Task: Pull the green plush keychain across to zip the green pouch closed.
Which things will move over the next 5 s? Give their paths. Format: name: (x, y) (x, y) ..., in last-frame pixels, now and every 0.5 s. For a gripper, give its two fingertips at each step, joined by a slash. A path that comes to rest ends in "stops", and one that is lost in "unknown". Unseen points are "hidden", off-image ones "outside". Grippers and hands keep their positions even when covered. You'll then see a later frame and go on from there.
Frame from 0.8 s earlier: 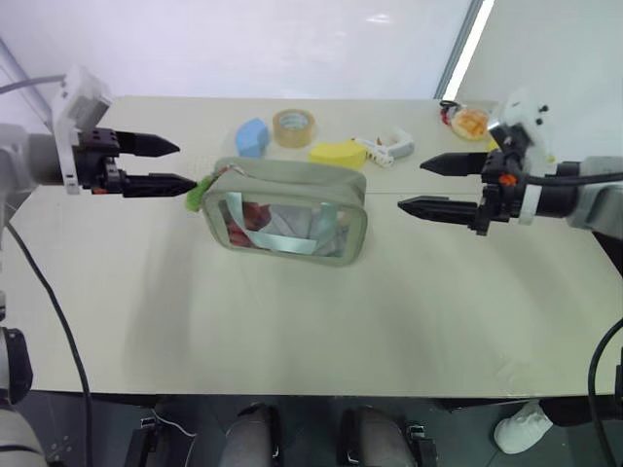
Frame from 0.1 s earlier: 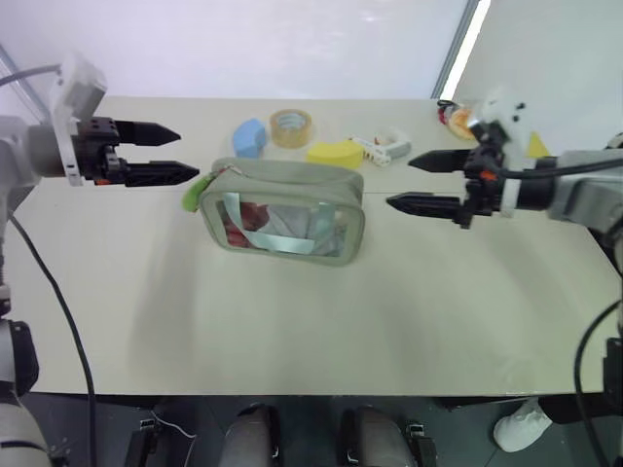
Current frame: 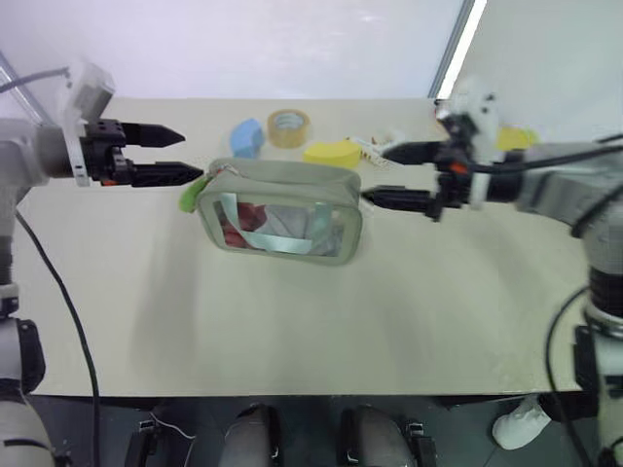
green zippered pouch: (279, 211) (284, 212) (288, 214) (290, 214) (291, 215) (290, 215) (289, 214) (289, 213) (289, 212) (290, 213) (294, 215)
green plush keychain: (194, 194) (197, 199) (200, 205) (201, 208) (201, 209) (202, 206) (233, 164) (262, 159) (273, 171) stops
left gripper: (186, 138)/(204, 172) (189, 143)/(208, 177) (192, 148)/(212, 182) (181, 154)/(202, 187) (161, 161)/(183, 193) (188, 202)/(205, 226) (224, 167)/(233, 178) (252, 158)/(259, 178) (234, 182)/(246, 213) (219, 197)/(231, 220) (224, 203)/(231, 210)
right gripper: (381, 155)/(359, 194) (363, 173)/(349, 199) (346, 191)/(340, 205) (343, 200)/(340, 209) (351, 202)/(348, 211) (349, 202)/(344, 210) (348, 200)/(344, 209) (347, 199)/(343, 207) (346, 197)/(342, 206) (345, 179)/(338, 198) (344, 149)/(333, 185)

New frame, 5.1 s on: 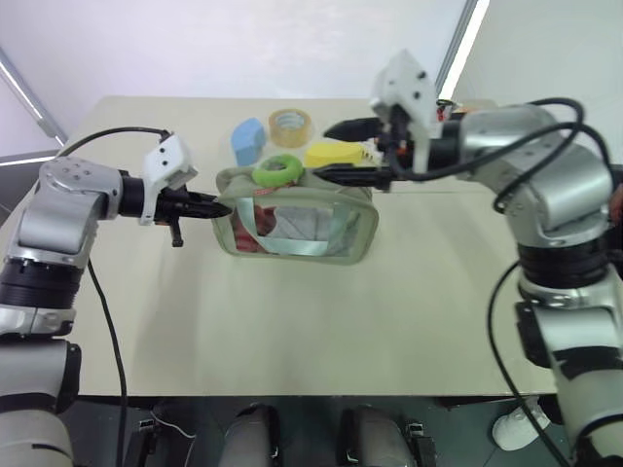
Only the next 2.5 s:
green plush keychain: (277, 171) (284, 172) (319, 170) (429, 178) (419, 205) (408, 232)
right gripper: (323, 134)/(311, 171) (278, 155)/(268, 183) (314, 167)/(309, 177) (425, 171)/(420, 181) (426, 186)/(411, 205) (426, 202)/(402, 229)

